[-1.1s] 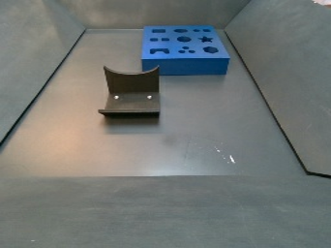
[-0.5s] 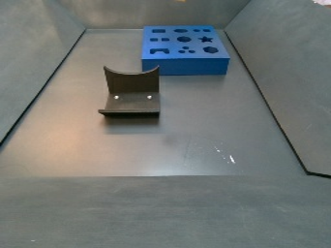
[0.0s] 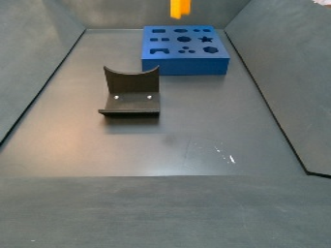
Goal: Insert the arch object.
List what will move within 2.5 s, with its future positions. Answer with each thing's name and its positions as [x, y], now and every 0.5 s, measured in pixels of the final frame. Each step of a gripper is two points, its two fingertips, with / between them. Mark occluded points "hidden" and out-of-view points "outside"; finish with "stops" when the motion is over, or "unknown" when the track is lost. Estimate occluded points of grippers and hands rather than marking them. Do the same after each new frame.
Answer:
orange arch peg: [180, 3] [174, 8] [167, 17] [160, 28] [159, 37] [161, 48]
robot gripper: outside [174, 2]/[172, 0] [168, 12]/[167, 9] [160, 24]/[160, 20] [159, 33]/[159, 28] [161, 44]/[161, 39]

